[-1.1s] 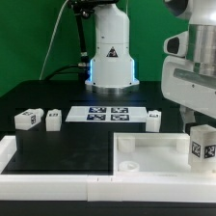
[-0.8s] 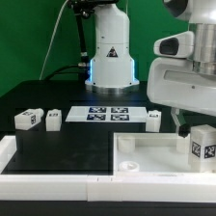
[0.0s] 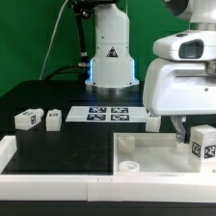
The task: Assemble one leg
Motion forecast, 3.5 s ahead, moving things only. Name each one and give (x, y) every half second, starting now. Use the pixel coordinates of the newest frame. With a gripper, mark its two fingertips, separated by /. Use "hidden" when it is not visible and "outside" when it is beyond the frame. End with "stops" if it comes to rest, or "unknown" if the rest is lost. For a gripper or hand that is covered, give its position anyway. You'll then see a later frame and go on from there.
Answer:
gripper: (188, 142)/outside (193, 142)/outside (197, 140)/outside (198, 139)/(211, 147) (180, 137)/outside (188, 144)/outside (191, 144)/outside (199, 144)/outside

